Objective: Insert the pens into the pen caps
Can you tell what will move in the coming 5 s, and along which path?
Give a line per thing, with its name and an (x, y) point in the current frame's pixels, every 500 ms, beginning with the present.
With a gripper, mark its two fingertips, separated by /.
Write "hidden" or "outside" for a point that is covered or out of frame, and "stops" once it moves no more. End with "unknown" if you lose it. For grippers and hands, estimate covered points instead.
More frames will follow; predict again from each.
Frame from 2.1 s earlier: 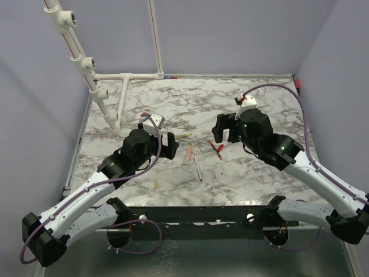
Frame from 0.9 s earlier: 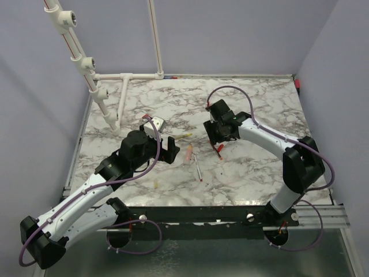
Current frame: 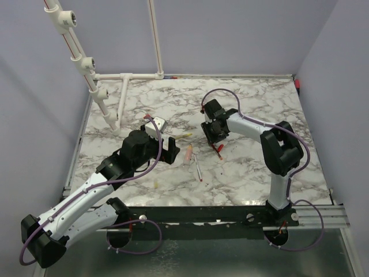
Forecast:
red-orange pen: (216, 150) (216, 151) (216, 152) (213, 146) (206, 142) (199, 141) (192, 144) (191, 145) (188, 145) (183, 146) (166, 145)
robot's left gripper: (162, 140)/(179, 148) (162, 140)/(179, 148) (163, 141)/(180, 149) (173, 145)/(189, 153) (191, 144)/(201, 152) (198, 143)/(203, 150) (200, 142)/(203, 147) (201, 145)/(201, 145) (201, 146)/(201, 146) (193, 148)/(193, 148) (170, 144)/(170, 144)
robot's right gripper: (210, 144)/(215, 142) (211, 144)/(212, 144) (212, 145)/(212, 145) (211, 137)/(211, 137) (205, 131)/(205, 131) (196, 130)/(196, 130) (188, 134)/(188, 134) (188, 134)/(188, 134) (188, 135)/(189, 132) (199, 129)/(205, 125) (198, 140)/(207, 137)

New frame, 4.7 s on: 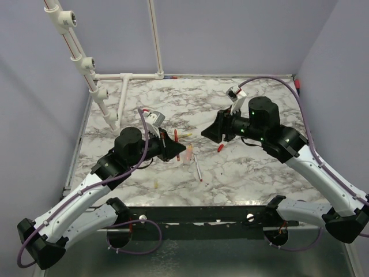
red-orange pen: (177, 145) (160, 145) (149, 145) (147, 145) (146, 144) (146, 144) (146, 144) (146, 144) (152, 146) (165, 151) (177, 153)
clear pen cap: hidden hidden (167, 143) hidden hidden hidden hidden hidden hidden hidden (191, 125)
robot's left gripper: (185, 146)/(185, 146) (164, 143)/(164, 143) (153, 144)/(154, 144) (152, 143)/(152, 143) (152, 143)/(152, 143) (152, 143)/(152, 143) (152, 143)/(152, 143) (152, 143)/(152, 143) (154, 144)/(155, 144) (171, 152)/(171, 152) (188, 155)/(188, 155)
robot's right gripper: (202, 132)/(210, 128) (191, 144)/(200, 141) (171, 137)/(180, 133) (164, 140)/(172, 136) (165, 146)/(171, 142) (166, 146)/(171, 143) (167, 146)/(168, 145) (168, 144)/(169, 143) (175, 136)/(176, 135) (187, 134)/(188, 133) (193, 128)/(195, 127)

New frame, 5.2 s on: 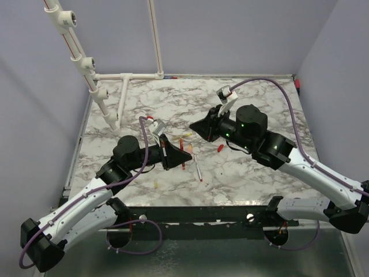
clear pen cap: (191, 125) (184, 127) (180, 129) (179, 131) (180, 132) (180, 135) (182, 136) stops
robot's right gripper: (191, 124)/(193, 124) (182, 126)/(182, 125) (177, 127)/(178, 126) (177, 128)/(177, 128) (178, 129)/(179, 128) (179, 132)/(179, 131) (181, 134)/(181, 133) (180, 136)/(181, 135) stops

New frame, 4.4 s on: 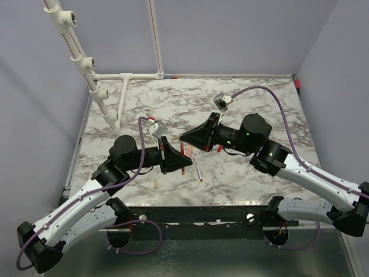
red-orange pen: (182, 158) (183, 155) (184, 153) (184, 151) (182, 143) (177, 136) (170, 138) (161, 149) (153, 161) (146, 166) (146, 167)
clear pen cap: (182, 138) (183, 136) (184, 134) (186, 132) (182, 125) (175, 119) (168, 121) hidden hidden hidden hidden
robot's left gripper: (192, 159)/(192, 159) (192, 158)/(192, 158) (192, 155)/(192, 155) (193, 153)/(193, 154) (190, 145)/(190, 146) (186, 139)/(186, 139) (176, 140)/(177, 140) (166, 152)/(166, 152) (155, 162)/(155, 162) (147, 166)/(148, 166) (146, 165)/(149, 165)
robot's right gripper: (181, 137)/(181, 137) (182, 138)/(183, 137) (183, 139)/(184, 139) (184, 140)/(185, 140) (185, 151)/(186, 150) (188, 155)/(193, 150) (193, 140)/(202, 135) (196, 145)/(206, 139) (198, 153)/(208, 148) (197, 159)/(207, 153) (197, 159)/(207, 154)

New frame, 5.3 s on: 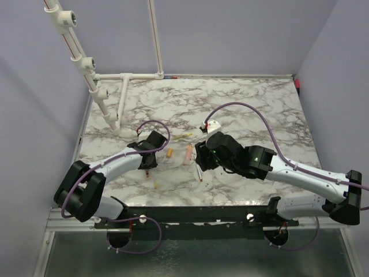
yellow pen: (182, 136) (182, 136) (182, 136) (182, 136) (182, 136) (182, 136) (182, 136) (183, 137) (186, 136) (188, 133) (189, 130)
robot's left gripper: (144, 165)/(150, 164) (145, 159)/(156, 158) (151, 155)/(163, 154) (155, 146)/(167, 148) (156, 145)/(168, 148) (157, 144)/(169, 148) (157, 145)/(169, 148) (157, 145)/(169, 148) (157, 145)/(169, 149) (157, 145)/(169, 149) (165, 147)/(176, 151)
robot's right gripper: (196, 159)/(207, 154) (196, 159)/(207, 154) (195, 155)/(209, 148) (187, 141)/(202, 139) (178, 134)/(191, 137) (181, 133)/(190, 138) (182, 133)/(189, 137) (186, 135)/(188, 136) (188, 135)/(188, 135) (188, 129)/(188, 129) (189, 123)/(190, 123)

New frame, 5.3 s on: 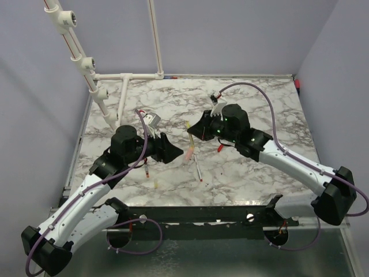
yellow pen: (190, 136) (189, 140) (184, 142) (181, 143) (180, 144) (180, 147) (169, 143) (152, 141) (134, 140) (131, 140) (130, 141)
robot's left gripper: (174, 145)/(183, 150) (185, 141)/(190, 146) (188, 142)/(190, 146) (189, 145)/(190, 147) (190, 147)/(190, 148) (188, 152)/(188, 152) (177, 146)/(178, 146) (153, 137)/(154, 137) (139, 138)/(140, 138) (134, 138)/(136, 138) (135, 139)/(137, 139)
robot's right gripper: (189, 129)/(189, 129) (187, 134)/(187, 134) (181, 136)/(182, 135) (179, 138)/(179, 137) (178, 138)/(178, 138) (180, 139)/(182, 135) (189, 141)/(194, 138) (174, 166)/(181, 163) (153, 173)/(161, 170) (152, 185)/(161, 182) (151, 183)/(159, 181)

